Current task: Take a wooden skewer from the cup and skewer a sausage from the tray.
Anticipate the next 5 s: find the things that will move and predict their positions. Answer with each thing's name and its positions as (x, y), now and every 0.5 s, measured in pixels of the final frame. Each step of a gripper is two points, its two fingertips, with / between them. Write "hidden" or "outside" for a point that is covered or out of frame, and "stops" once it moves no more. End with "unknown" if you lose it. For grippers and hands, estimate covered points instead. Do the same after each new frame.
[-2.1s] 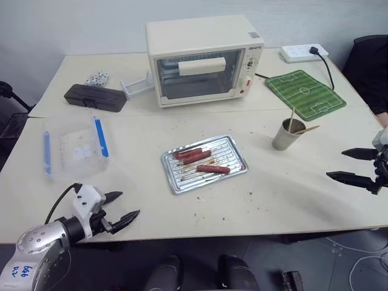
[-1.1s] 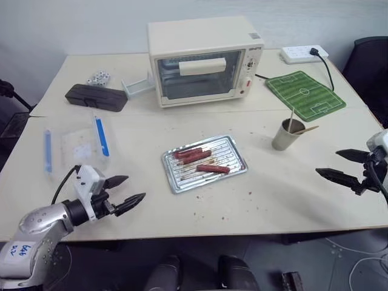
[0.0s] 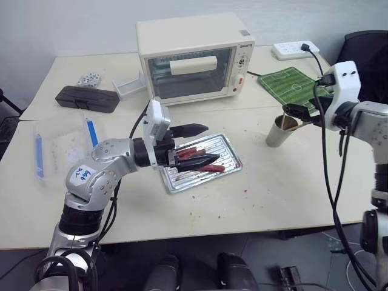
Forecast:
wooden skewer: (282, 123) (282, 122) (281, 122) (281, 122) (281, 122) (284, 121) (287, 86) (236, 86) (209, 96) stops
left gripper: (209, 128)/(220, 156) (208, 121)/(220, 148) (207, 118)/(220, 145) (207, 116)/(220, 143) (207, 116)/(220, 142) (208, 113)/(221, 140) (215, 106)/(230, 132) (207, 85)/(231, 108) (196, 88)/(219, 108) (198, 90)/(213, 104) (204, 95)/(213, 104)
right gripper: (285, 105)/(283, 109) (278, 105)/(276, 107) (277, 102)/(275, 105) (279, 103)/(277, 106) (279, 107)/(277, 109) (283, 104)/(281, 106) (293, 57)/(291, 59) (249, 56)/(247, 58) (223, 66)/(221, 68) (221, 72)/(219, 73) (222, 70)/(221, 72)

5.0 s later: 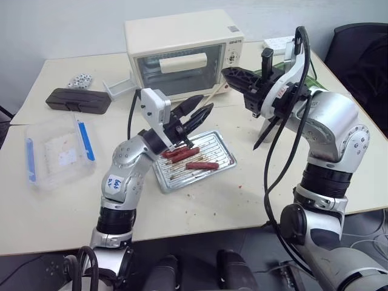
wooden skewer: (209, 99) (209, 97) (207, 87) (169, 115) (150, 132) (151, 128) (161, 136) (174, 150) (184, 162) (187, 162) (190, 161)
red sausage: (202, 165) (202, 165) (202, 165) (203, 166) (203, 166) (202, 165) (213, 161) (230, 160) (241, 166) stops
left gripper: (204, 95)/(213, 104) (207, 97)/(212, 100) (197, 98)/(201, 101) (160, 122)/(163, 125) (141, 136)/(144, 140) (141, 132)/(144, 136) (149, 137)/(152, 142) (159, 149)/(163, 155) (170, 158)/(174, 165) (172, 158)/(175, 165) (174, 157)/(177, 164)
right gripper: (222, 70)/(221, 72) (222, 69)/(220, 70) (237, 87)/(227, 68) (223, 113)/(217, 127) (208, 150)/(202, 167) (201, 158)/(198, 172) (212, 158)/(209, 165) (229, 155)/(226, 164) (237, 160)/(235, 171) stops

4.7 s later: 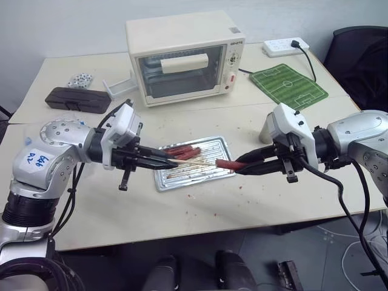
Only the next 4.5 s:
wooden skewer: (191, 162) (189, 161) (190, 159) (192, 158) (195, 160) (198, 162) (152, 140) (85, 133) (64, 144) (69, 152)
red sausage: (239, 166) (239, 169) (240, 166) (241, 166) (234, 167) (231, 167) (174, 133) (94, 117) (71, 129) (77, 139)
left gripper: (175, 158)/(178, 165) (173, 156)/(176, 164) (173, 155)/(176, 162) (175, 155)/(177, 162) (180, 156)/(182, 163) (182, 157)/(185, 165) (140, 144)/(143, 148) (80, 142)/(84, 143) (48, 151)/(53, 150) (34, 158)/(39, 155)
right gripper: (235, 160)/(234, 172) (235, 163)/(234, 175) (236, 160)/(235, 172) (236, 160)/(235, 172) (231, 160)/(230, 172) (222, 159)/(224, 180) (236, 121)/(232, 148) (244, 93)/(237, 119) (241, 95)/(234, 120) (241, 101)/(234, 126)

